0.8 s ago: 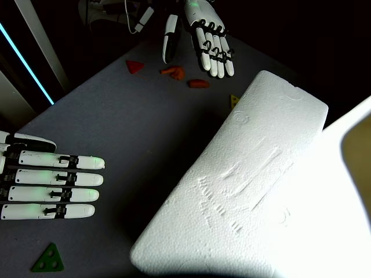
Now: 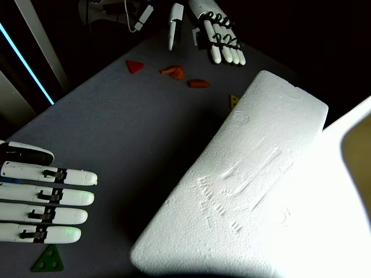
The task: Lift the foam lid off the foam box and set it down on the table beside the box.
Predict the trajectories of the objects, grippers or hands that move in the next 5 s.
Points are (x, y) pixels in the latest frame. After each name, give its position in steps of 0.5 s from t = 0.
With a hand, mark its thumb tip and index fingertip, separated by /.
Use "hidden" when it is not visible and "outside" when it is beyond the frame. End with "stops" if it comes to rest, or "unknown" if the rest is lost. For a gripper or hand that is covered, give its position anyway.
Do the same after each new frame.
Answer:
white foam lid: (245, 183) (245, 183) (245, 183) (245, 183) (245, 183) (245, 183) (245, 183) (245, 183) (246, 184) (247, 184) (252, 177)
left robot hand: (53, 157)/(97, 179) (54, 179)/(85, 231) (84, 198)/(122, 258) (99, 224)/(131, 275) (110, 230)/(139, 277) (121, 230)/(149, 277) (133, 231)/(159, 277) (141, 232)/(167, 277) (148, 223)/(175, 277) (151, 229)/(177, 277) (151, 221)/(177, 277)
right robot hand: (170, 50)/(217, 63) (194, 48)/(252, 43) (217, 59)/(286, 50) (226, 68)/(298, 62) (230, 74)/(300, 69) (234, 80)/(302, 76) (239, 85)/(304, 82) (239, 94)/(301, 87) (234, 97)/(296, 86) (241, 96)/(294, 86) (245, 90)/(299, 76)

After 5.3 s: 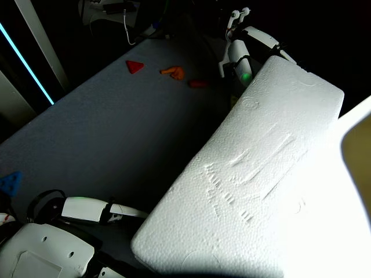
white foam lid: (254, 173) (250, 150) (227, 130) (204, 123) (181, 117) (164, 128) (158, 129) (153, 128) (148, 137) (151, 141) (150, 144)
left robot hand: (152, 217)/(177, 277) (126, 198)/(162, 277) (96, 175)/(151, 265) (75, 163)/(124, 240) (53, 150)/(96, 214) (46, 156)/(85, 210) (47, 153)/(81, 204) (46, 150)/(79, 200) (48, 156)/(80, 205) (51, 158)/(85, 206) (49, 157)/(85, 203)
right robot hand: (248, 86)/(302, 70) (246, 69)/(301, 46) (232, 53)/(288, 31) (217, 44)/(270, 27) (201, 36)/(253, 22) (187, 46)/(239, 41) (180, 47)/(231, 42) (174, 46)/(223, 43) (169, 55)/(217, 57) (169, 58)/(217, 63) (167, 55)/(219, 69)

